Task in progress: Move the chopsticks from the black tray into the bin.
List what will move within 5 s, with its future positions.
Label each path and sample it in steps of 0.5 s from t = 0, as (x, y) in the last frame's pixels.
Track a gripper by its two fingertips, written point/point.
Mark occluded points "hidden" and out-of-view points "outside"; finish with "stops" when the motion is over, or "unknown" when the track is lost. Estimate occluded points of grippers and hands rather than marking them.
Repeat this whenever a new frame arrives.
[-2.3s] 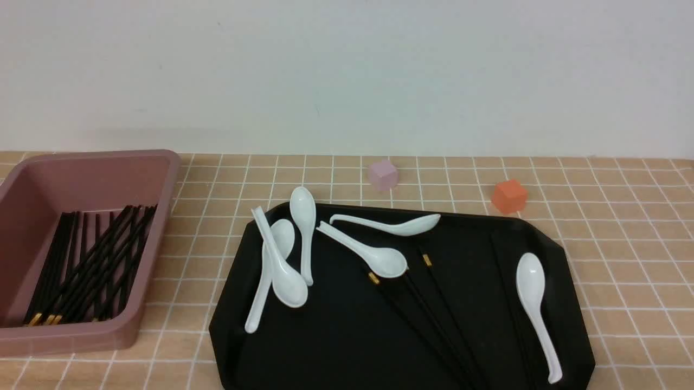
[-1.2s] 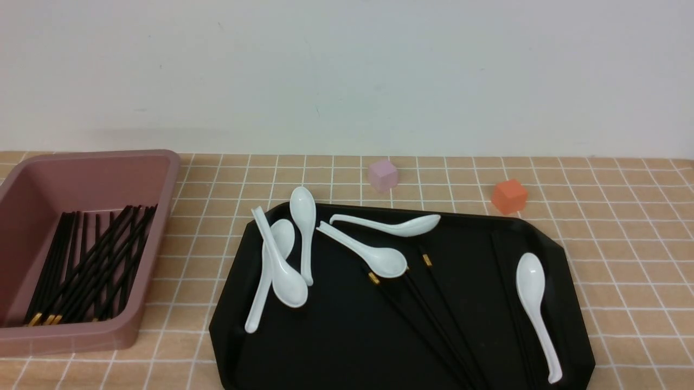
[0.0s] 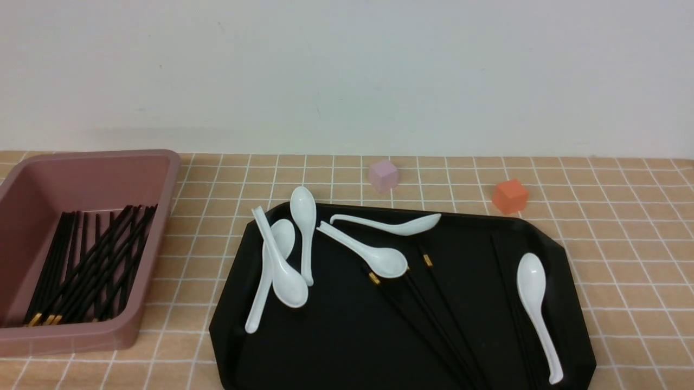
robot's right gripper: outside outside (488, 323)/(504, 322) (447, 303)/(475, 297) (422, 297)/(451, 289) (427, 299)/(456, 290) (423, 289)/(453, 281) (408, 316)/(428, 312) (431, 311)/(436, 309) (417, 322)/(441, 314) (424, 332)/(432, 328)

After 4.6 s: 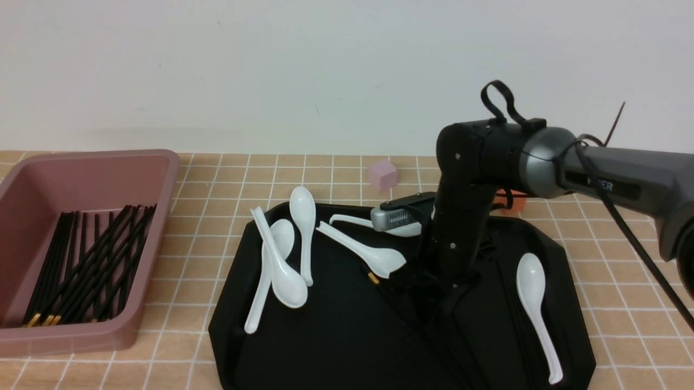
black chopstick with gold band: (436, 324) (438, 325) (440, 326) (441, 327) (439, 327) (437, 327) (441, 327) (458, 304) (357, 226) (149, 164) (95, 201)
black chopstick with gold band: (418, 330) (413, 333) (408, 335) (404, 337) stops
white soup spoon: (368, 251) (365, 253) (362, 254) (359, 256) (354, 259) (349, 262) (346, 263) (347, 263) (348, 262) (349, 261) hidden
robot's right gripper: (420, 322)/(440, 314) (428, 331)/(436, 327) (450, 269)/(450, 269) (430, 302)/(445, 295) (415, 322)/(438, 310) (414, 332)/(429, 321) (421, 329)/(429, 323) (439, 308)/(448, 302) (369, 162)/(381, 159) (125, 132)/(138, 135) (98, 182)/(110, 185)

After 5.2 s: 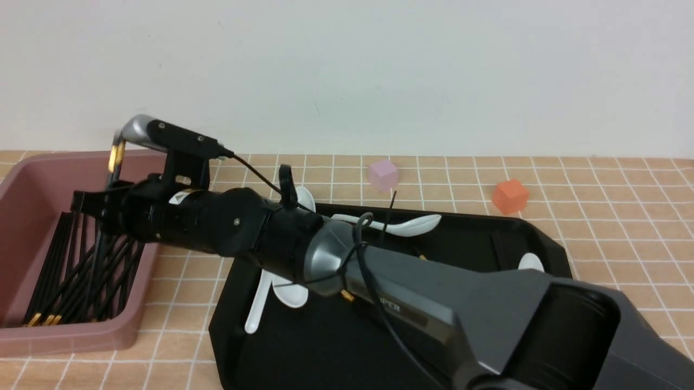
black chopstick with gold band: (102, 227) (58, 259) (56, 268) stops
robot's right gripper: (94, 200)/(114, 204) (109, 177)/(143, 175) (373, 41)/(373, 41) (629, 107)/(630, 106) (633, 341)/(634, 340) (600, 382)/(602, 380) (633, 365)/(636, 363) outside outside stops

